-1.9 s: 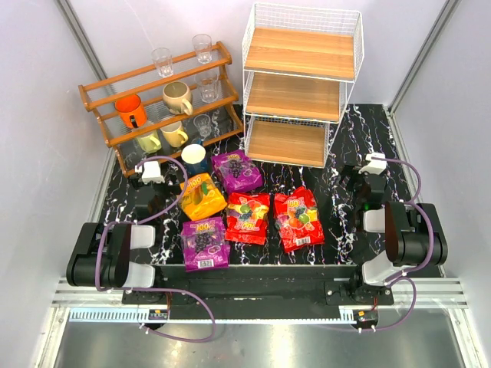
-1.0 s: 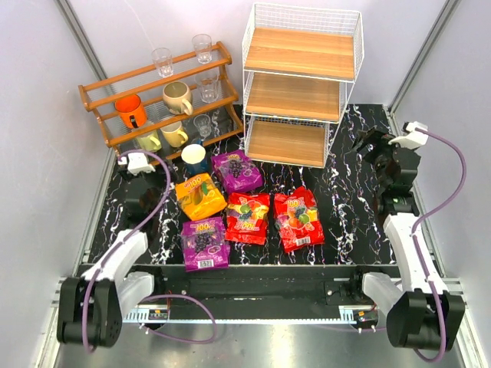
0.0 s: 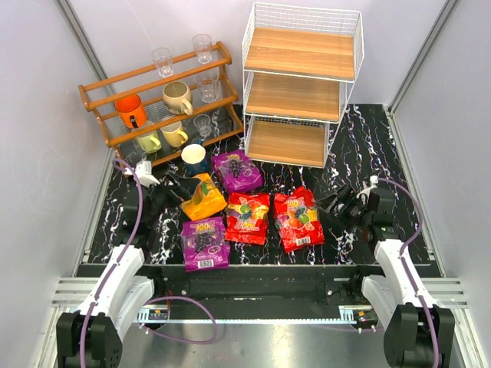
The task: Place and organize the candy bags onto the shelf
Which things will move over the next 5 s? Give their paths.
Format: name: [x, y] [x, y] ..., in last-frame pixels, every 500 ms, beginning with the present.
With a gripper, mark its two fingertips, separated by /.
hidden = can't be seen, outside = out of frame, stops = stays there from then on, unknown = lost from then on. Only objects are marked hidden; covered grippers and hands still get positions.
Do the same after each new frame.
red candy bag: [298, 219] [298, 219] [305, 214] [313, 209] [322, 206] [316, 213] [306, 217] [298, 218] [290, 218] stops
robot's left gripper: [182, 185]/[198, 179] [187, 183]/[203, 179] [189, 184]/[205, 180] [190, 184]/[206, 180] [190, 184]/[206, 181] [191, 187]/[207, 183] [192, 191]/[208, 187] [192, 192]/[208, 189] stops
robot's right gripper: [315, 203]/[327, 215] [312, 213]/[321, 224] [310, 214]/[316, 222] [313, 215]/[313, 215] [341, 189]/[341, 189] [325, 204]/[325, 204] [279, 214]/[285, 213] [271, 197]/[295, 198] [299, 221]/[320, 233] [299, 216]/[317, 230] [301, 212]/[314, 225]

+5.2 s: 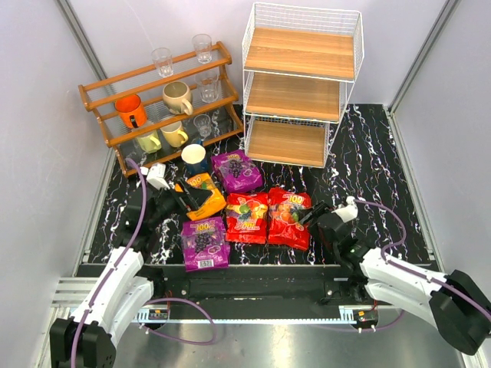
red candy bag: [289, 219] [288, 217] [301, 181] [294, 147] [291, 124] [283, 87] [280, 50] [295, 30] [290, 27] [285, 29] [270, 35]
robot's left gripper: [195, 194]/[211, 191] [195, 194]/[211, 191] [195, 185]/[210, 182] [195, 186]/[210, 183] [195, 184]/[211, 181] [196, 179]/[211, 177] [197, 178]/[212, 176] [199, 176]/[213, 174] stops
robot's right gripper: [298, 212]/[310, 223] [300, 213]/[300, 213] [303, 172]/[303, 172] [295, 137]/[295, 137] [291, 118]/[291, 118] [282, 74]/[282, 74] [276, 20]/[276, 20] [309, 9]/[309, 9] [299, 7]/[299, 7] [291, 10]/[291, 10] [276, 16]/[276, 16]

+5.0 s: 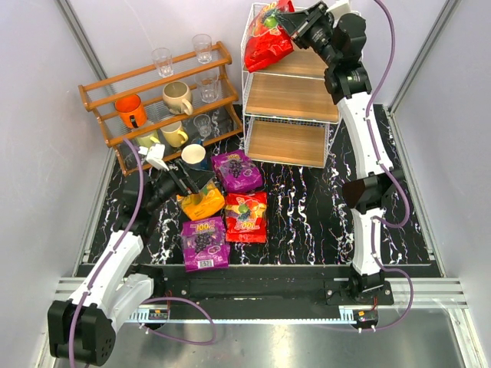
red candy bag: [245, 217] [245, 217] [245, 217] [245, 217] [245, 217] [245, 217] [245, 217] [245, 217] [245, 216] [263, 211] [280, 174]
robot's left gripper: [200, 174]/[214, 172] [200, 174]/[214, 172] [200, 176]/[214, 174] [200, 176]/[214, 173] [199, 175]/[214, 172] [197, 178]/[213, 175] [197, 182]/[213, 178] [197, 186]/[213, 182] stops
robot's right gripper: [275, 16]/[275, 16] [284, 25]/[284, 25] [288, 34]/[288, 34] [287, 38]/[290, 40] [282, 30]/[302, 40] [313, 73]/[337, 79] [284, 203]/[302, 208] [256, 210]/[272, 215] [252, 215]/[256, 217] [270, 209]/[270, 209] [287, 180]/[287, 180]

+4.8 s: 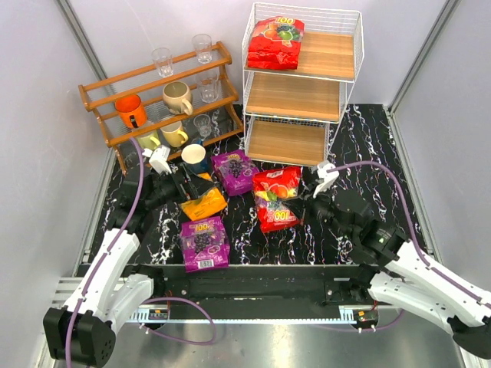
red candy bag: [277, 199] [296, 123] [326, 54] [323, 62] [311, 134] [292, 220] [276, 230] [280, 229] stops
robot's left gripper: [197, 187]/[213, 183] [197, 186]/[213, 183] [197, 186]/[213, 183] [198, 186]/[214, 183] [198, 186]/[214, 183] [200, 187]/[215, 185] [217, 190]/[234, 192] [254, 182]/[270, 191] [291, 189]/[302, 197] [297, 190]/[305, 196] [304, 192]/[305, 193]
robot's right gripper: [284, 200]/[284, 200] [298, 103]/[298, 103] [333, 30]/[333, 30] [329, 43]/[329, 43] [323, 145]/[323, 145] [295, 217]/[295, 217] [271, 224]/[281, 222] [295, 219]/[304, 220] [303, 236]/[303, 236] [282, 244]/[282, 244] [262, 252]/[262, 252]

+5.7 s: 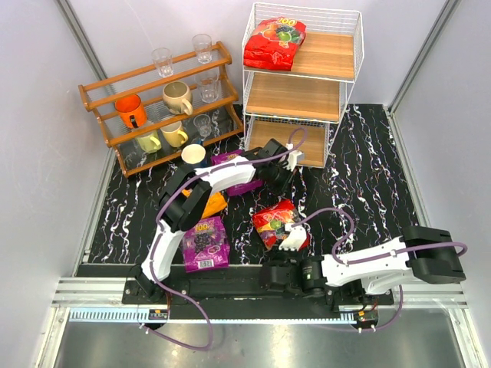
red candy bag: [281, 228] [281, 228] [283, 236] [282, 241] [283, 241] [282, 241] [291, 238] [302, 190] [299, 104] [313, 47] [320, 44]
robot's left gripper: [293, 199]/[293, 199] [287, 207]/[287, 207] [265, 225]/[265, 225] [262, 239]/[262, 239] [254, 234]/[254, 234] [245, 233]/[245, 233] [244, 232]/[244, 232] [244, 226]/[244, 226] [244, 223]/[244, 223] [244, 220]/[244, 220] [245, 217]/[245, 217]
robot's right gripper: [265, 254]/[265, 254] [279, 255]/[279, 255] [299, 249]/[299, 249] [308, 238]/[308, 238] [301, 228]/[309, 233] [289, 246]/[303, 253] [293, 249]/[293, 249] [313, 191]/[313, 191] [309, 93]/[309, 93] [339, 33]/[339, 33] [333, 35]/[333, 35]

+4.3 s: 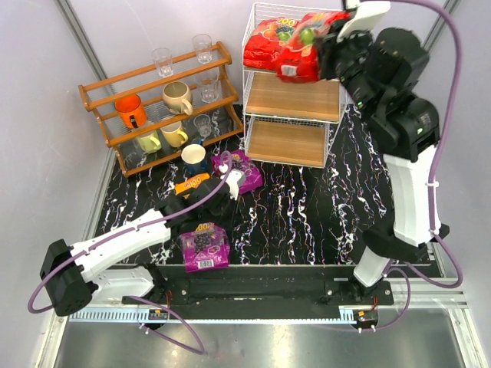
red candy bag: [311, 48] [318, 45] [324, 42] [329, 40] [337, 47] [330, 147] [312, 192] [293, 209] [274, 225] [263, 223] [263, 222]
robot's left gripper: [244, 221]/[244, 221] [245, 217]/[245, 217] [245, 216]/[245, 216] [245, 216]/[245, 216] [245, 215]/[245, 215] [242, 214]/[242, 214] [241, 215]/[241, 215] [235, 220]/[235, 220] [228, 223]/[228, 223] stops
robot's right gripper: [316, 38]/[316, 38] [330, 38]/[330, 38] [348, 21]/[348, 21] [344, 23]/[344, 23] [345, 24]/[345, 24] [344, 142]/[344, 142] [334, 211]/[334, 211] [306, 216]/[306, 216] [252, 222]/[262, 220] [262, 206]/[283, 207] [273, 230]/[292, 236]

